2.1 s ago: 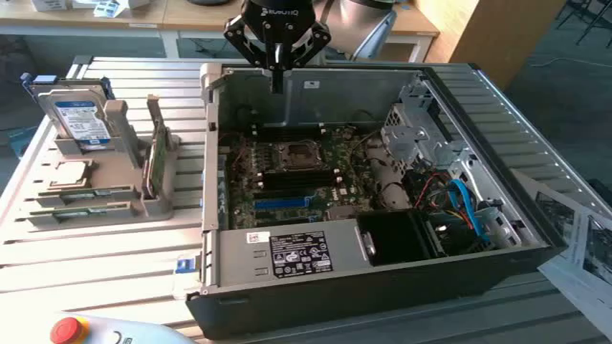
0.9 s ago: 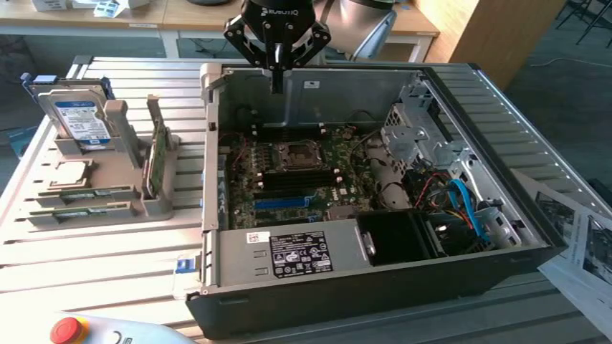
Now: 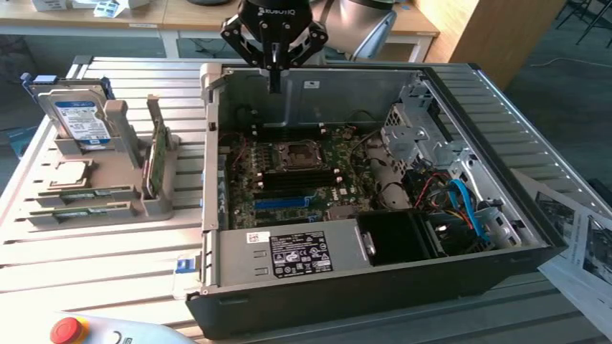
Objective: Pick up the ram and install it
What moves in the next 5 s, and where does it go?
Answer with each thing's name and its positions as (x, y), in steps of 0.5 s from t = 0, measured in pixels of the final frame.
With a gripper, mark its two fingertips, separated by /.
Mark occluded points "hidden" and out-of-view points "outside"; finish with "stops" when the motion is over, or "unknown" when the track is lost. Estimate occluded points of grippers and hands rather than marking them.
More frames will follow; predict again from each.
gripper: (272, 90)/(272, 90) (268, 90)/(268, 90) (263, 90)/(263, 90) (259, 89)/(259, 89) (254, 89)/(254, 89) (249, 88)/(248, 88) (244, 88)/(244, 88) (239, 88)/(239, 88) (235, 87)/(235, 87) (230, 87)/(230, 87) (225, 87)/(225, 87)

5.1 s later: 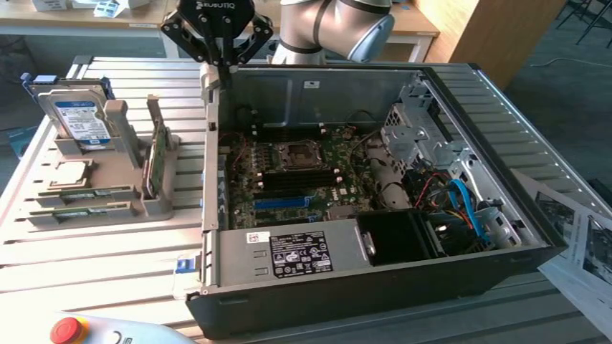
gripper: (224, 87)/(224, 87) (219, 87)/(218, 87) (212, 87)/(212, 87) (205, 86)/(205, 86) (198, 86)/(198, 86) (191, 86)/(191, 86) (183, 85)/(183, 85) (176, 85)/(176, 85) (168, 84)/(168, 84) (160, 84)/(160, 84) (151, 83)/(150, 83)

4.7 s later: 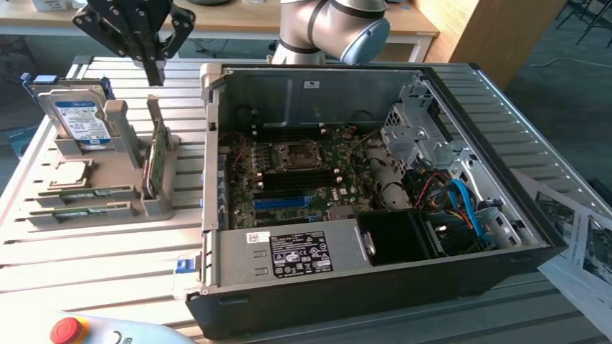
gripper: (156, 84)/(156, 83) (147, 83)/(147, 83) (137, 82)/(137, 82) (128, 82)/(127, 82) (118, 81)/(118, 81) (109, 81)/(109, 81) (100, 80)/(99, 80) (90, 80)/(90, 80) (80, 80)/(80, 80) (71, 79)/(71, 79) (64, 79)/(64, 79)

